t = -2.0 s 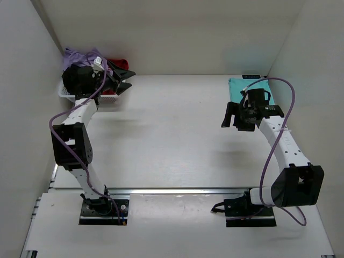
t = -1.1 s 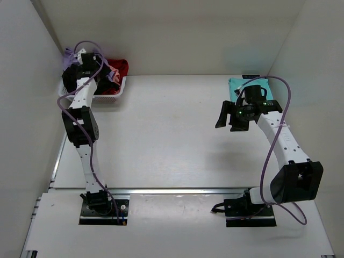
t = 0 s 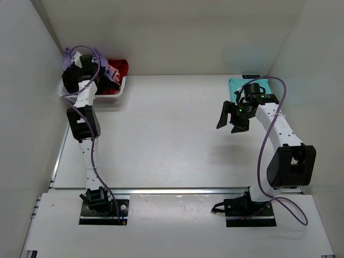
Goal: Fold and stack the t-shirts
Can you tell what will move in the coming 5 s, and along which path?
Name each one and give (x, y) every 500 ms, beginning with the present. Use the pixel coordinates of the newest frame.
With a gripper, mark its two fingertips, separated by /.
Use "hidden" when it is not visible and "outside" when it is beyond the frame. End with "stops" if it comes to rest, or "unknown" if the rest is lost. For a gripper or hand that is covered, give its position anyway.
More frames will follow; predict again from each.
robot's left gripper: (104, 69)/(104, 69) (86, 77)/(91, 68) (96, 84)/(96, 84) (91, 61)/(91, 61) (85, 59)/(89, 49) (98, 86)/(100, 81) (96, 62)/(96, 62) (92, 52)/(95, 43) (94, 88)/(99, 77) (98, 91)/(103, 83) (100, 84)/(100, 84)
robot's right gripper: (218, 127)/(232, 131) (219, 129)/(233, 133) (224, 129)/(238, 133) (224, 127)/(237, 132) (221, 130)/(234, 135) (225, 130)/(237, 136) (221, 129)/(233, 135) (220, 128)/(232, 133) (225, 132)/(237, 138) stops

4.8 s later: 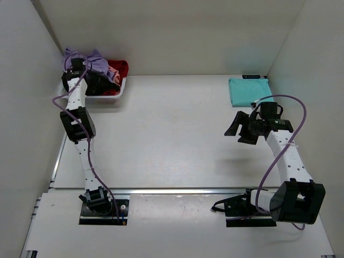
black t-shirt: (89, 82) (95, 77) (125, 49) (144, 102) (152, 120) (153, 121) (152, 121) (162, 113) (179, 116) (180, 137) (180, 142)
robot's left gripper: (100, 87)/(100, 87) (100, 62)/(100, 62) (129, 21)/(129, 21) (142, 100)/(142, 89) (134, 123)/(143, 114) (131, 145)/(141, 137) (141, 135)/(145, 131) (143, 128)/(143, 128) (139, 102)/(139, 102) (127, 140)/(127, 140) (130, 138)/(130, 138)
robot's right gripper: (226, 134)/(238, 140) (225, 133)/(237, 139) (220, 132)/(232, 136) (217, 136)/(229, 141) (198, 130)/(209, 130) (169, 133)/(179, 129) (160, 127)/(169, 124) (164, 123)/(165, 123) (211, 115)/(212, 115) (213, 151)/(222, 153) (192, 155)/(202, 149)

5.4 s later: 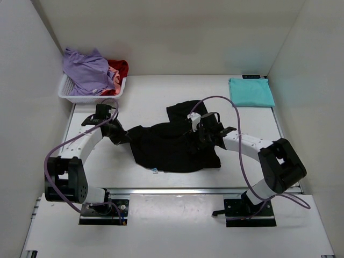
black t-shirt: (180, 142) (179, 140) (168, 112) (147, 88) (143, 90) (160, 115) (176, 141) (179, 139) (184, 136) (184, 121) (184, 118)
robot's left gripper: (131, 140)/(131, 140) (132, 141)/(132, 141) (115, 68)/(115, 68) (94, 29)/(94, 29) (120, 7)/(120, 7) (164, 76)/(169, 67) (148, 117)/(158, 110) (145, 142)/(159, 141) (158, 130)/(158, 130) (151, 87)/(162, 85) (138, 124)/(148, 119)
robot's right gripper: (186, 149)/(196, 141) (184, 152)/(184, 151) (192, 110)/(193, 110) (195, 104)/(196, 103) (200, 91)/(201, 90) (221, 101)/(223, 101) (221, 121)/(222, 121) (226, 124)/(228, 124) (230, 129)/(232, 129) (226, 137)/(228, 137) (222, 140)/(224, 140)

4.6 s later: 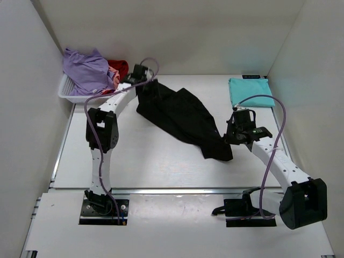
black t-shirt: (184, 118) (184, 118) (185, 118) (180, 108) (184, 117) (188, 129) (188, 130) (188, 131) (187, 132) (185, 133) (189, 117)
robot's left gripper: (150, 103)/(161, 100) (141, 123)/(152, 119) (154, 115)/(154, 115) (134, 54)/(134, 53) (143, 125)/(150, 120) (144, 140)/(154, 136) (140, 149)/(151, 146) (144, 147)/(144, 147) (137, 148)/(137, 148) (137, 146)/(137, 146) (137, 74)/(137, 74)
robot's right gripper: (226, 139)/(227, 140) (221, 140)/(223, 140) (226, 135)/(228, 136) (245, 100)/(246, 100) (233, 127)/(234, 127) (229, 135)/(231, 135) (230, 142)/(231, 142) (227, 142)/(242, 146) (224, 157)/(241, 161) (227, 163)/(229, 163) (235, 93)/(236, 94)

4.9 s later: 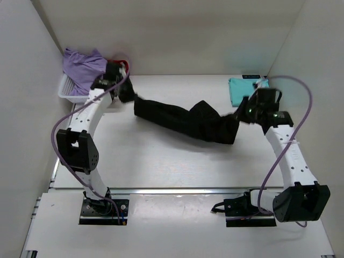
black t-shirt: (189, 121) (189, 101) (188, 83) (186, 74) (180, 85) (182, 122) (184, 136) (184, 136) (185, 136) (184, 134) (184, 130)
robot's left gripper: (138, 100)/(138, 100) (115, 38)/(115, 38) (112, 43)/(112, 43) (123, 52)/(123, 52) (124, 78)/(124, 78) (134, 156)/(134, 155) (134, 159)/(134, 158) (136, 160)/(136, 159) (134, 161)/(134, 161) (127, 158)/(127, 158) (129, 138)/(130, 138)
robot's right gripper: (231, 116)/(233, 117) (249, 58)/(250, 58) (258, 45)/(260, 45) (237, 40)/(239, 40) (234, 82)/(235, 83) (218, 154)/(227, 159) (224, 165)/(236, 171) (222, 176)/(232, 181) (224, 183)/(225, 183) (230, 176)/(231, 177) (231, 162)/(232, 162)

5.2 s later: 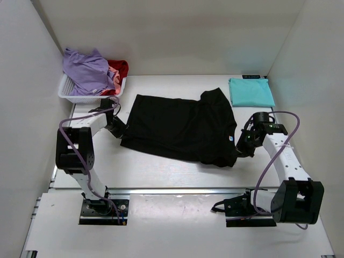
black t-shirt: (183, 128) (182, 124) (182, 122) (182, 122) (181, 123) (178, 134) (175, 143) stops
robot's left gripper: (131, 136)/(131, 136) (132, 124)/(132, 124) (131, 120)/(133, 118) (128, 123)/(131, 119) (139, 127)/(143, 124) (135, 143)/(138, 141) (128, 158)/(132, 154) (120, 127)/(126, 122) (120, 122)/(126, 116) (120, 118)/(126, 113) (123, 116)/(123, 116)
robot's right gripper: (231, 155)/(232, 156) (233, 142)/(234, 143) (229, 129)/(231, 130) (223, 118)/(230, 121) (212, 132)/(220, 134) (207, 142)/(214, 144) (211, 154)/(219, 156) (212, 109)/(223, 111) (209, 106)/(220, 109) (209, 105)/(220, 107) (208, 108)/(213, 109)

